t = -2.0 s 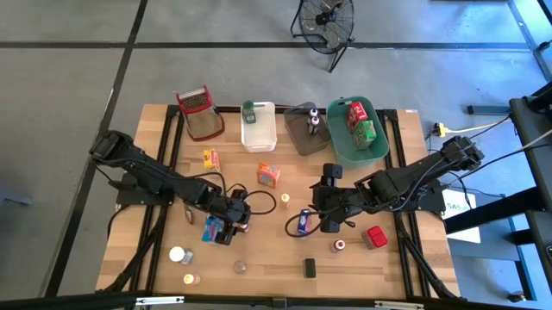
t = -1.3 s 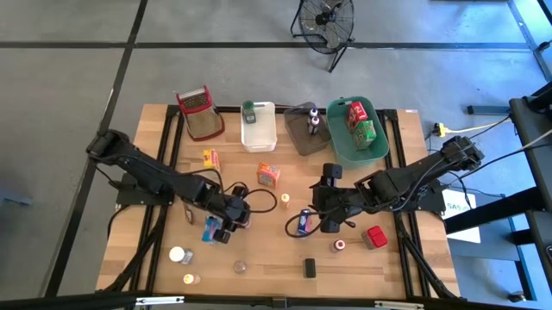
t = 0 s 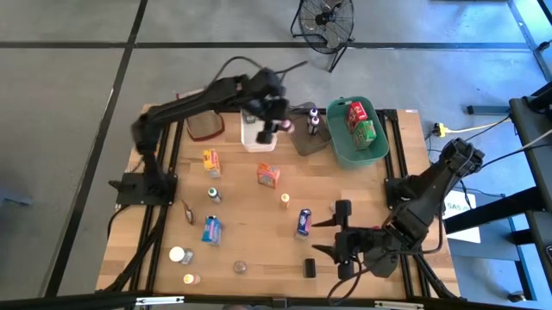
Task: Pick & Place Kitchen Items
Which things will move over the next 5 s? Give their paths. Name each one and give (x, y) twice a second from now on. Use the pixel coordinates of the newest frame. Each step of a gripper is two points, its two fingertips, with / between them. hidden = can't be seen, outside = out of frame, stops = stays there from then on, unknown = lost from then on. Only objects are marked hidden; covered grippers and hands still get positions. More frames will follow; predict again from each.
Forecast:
small bottle with red and white cap: (286, 126) (291, 118) (293, 116) (292, 118) (291, 120) stops
robot's left gripper: (291, 122)/(289, 130) (295, 108)/(296, 115) (295, 114)/(296, 121) (293, 116)/(294, 122) (292, 117)/(293, 124) (291, 116)/(293, 125) (282, 107)/(284, 117) (256, 134)/(257, 147) (221, 171)/(225, 186) (188, 202)/(195, 215) (175, 217)/(177, 232)
robot's right gripper: (312, 246)/(312, 226) (312, 246)/(312, 227) (313, 245)/(313, 226) (314, 244)/(314, 225) (315, 243)/(314, 225) (315, 244)/(314, 225) (315, 243)/(315, 224) (315, 237)/(315, 219) (311, 227)/(310, 210) (305, 210)/(305, 194) (298, 206)/(293, 190)

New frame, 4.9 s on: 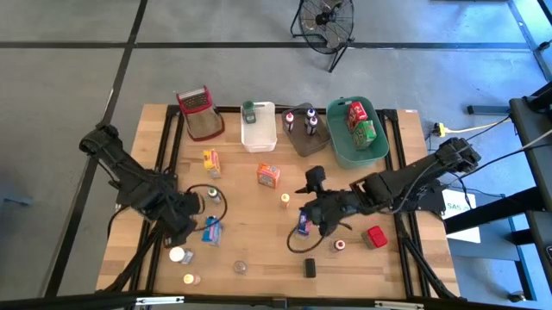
robot's left gripper: (177, 213)/(179, 229) (176, 239)/(176, 255) (172, 244)/(172, 258) (177, 246)/(177, 260) (179, 243)/(178, 263) (180, 244)/(178, 265) (181, 244)/(177, 265) (180, 242)/(177, 261) (181, 242)/(177, 261) stops
robot's right gripper: (299, 207)/(295, 191) (291, 204)/(286, 188) (286, 206)/(281, 189) stops

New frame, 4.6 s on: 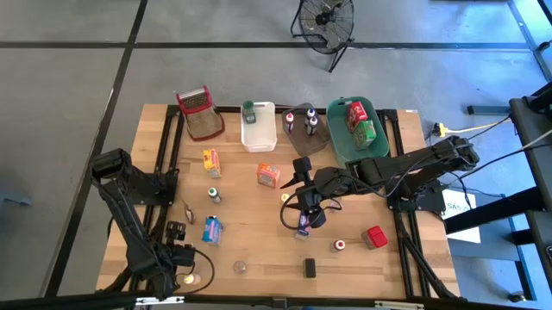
robot's left gripper: (181, 239)/(176, 258) (182, 242)/(178, 257) (186, 241)/(181, 256) (187, 245)/(182, 257) (188, 244)/(184, 256) (179, 238)/(177, 251) (187, 235)/(184, 249) (208, 224)/(203, 237) (234, 195)/(226, 206) (244, 143)/(238, 154) (259, 122)/(254, 133)
robot's right gripper: (285, 206)/(281, 189) (285, 205)/(281, 188) (285, 205)/(281, 188) (285, 205)/(281, 188) (286, 205)/(282, 188) (288, 205)/(283, 189) (292, 215)/(285, 198) (300, 230)/(293, 214) (304, 238)/(299, 221) (308, 244)/(305, 226) (308, 247)/(306, 229)

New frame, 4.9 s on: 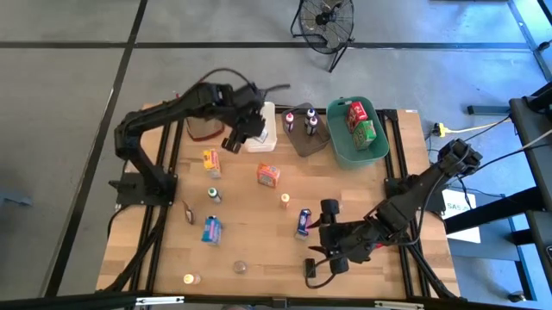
spice jar with white lid: (258, 133) (256, 126) (254, 119) (252, 116) (251, 116) (250, 117) (248, 117) stops
robot's left gripper: (256, 125)/(251, 136) (257, 116)/(254, 126) (253, 113)/(252, 122) (248, 114)/(247, 123) (249, 112)/(249, 121) (247, 112)/(247, 121) (244, 114)/(244, 124) (245, 116)/(245, 125) (243, 113)/(243, 125) (241, 109)/(240, 122) (243, 97)/(244, 111)

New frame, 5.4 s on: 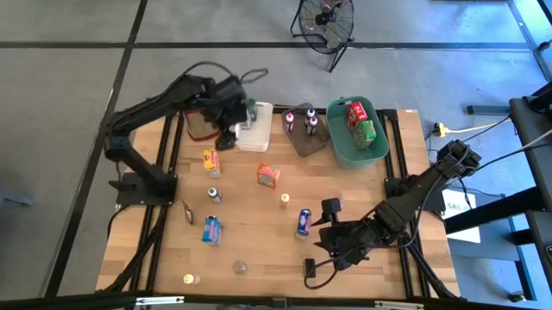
robot's left gripper: (235, 128)/(235, 142) (220, 148)/(221, 164) (223, 164)/(223, 181) (223, 158)/(224, 175) stops
robot's right gripper: (315, 242)/(312, 225) (318, 239)/(317, 222) (321, 219)/(324, 203) (324, 214)/(329, 199) (330, 217)/(336, 202) (317, 229)/(319, 212) (304, 237)/(304, 220) (309, 240)/(307, 217) (355, 222)/(371, 209) (369, 244)/(387, 234) (372, 256)/(391, 247)

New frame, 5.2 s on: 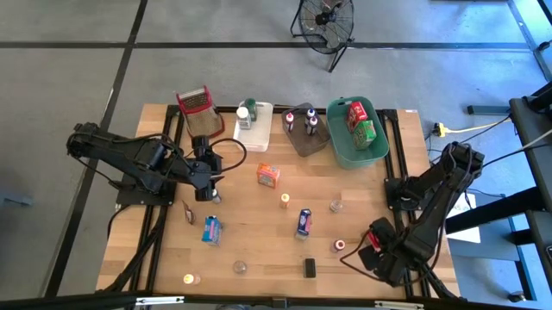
spice container with red lid: (374, 238) (374, 238) (374, 238) (374, 238) (374, 238) (374, 238) (363, 230) (329, 230) (307, 222) (295, 212) (290, 206)
robot's left gripper: (222, 159)/(224, 176) (222, 159)/(224, 176) (222, 159)/(224, 176) (222, 159)/(224, 176) (222, 159)/(224, 176) (222, 159)/(224, 176) (239, 166)/(237, 184) (259, 181)/(253, 199) (286, 197)/(281, 215) (291, 195)/(288, 213) (291, 197)/(287, 215)
robot's right gripper: (372, 253)/(391, 244) (375, 244)/(393, 235) (374, 245)/(391, 235) (372, 247)/(387, 238) (374, 246)/(385, 238) (378, 245)/(389, 238) (367, 241)/(376, 229) (336, 239)/(339, 224) (314, 231)/(314, 215) (307, 220)/(307, 204) (303, 212)/(304, 197)

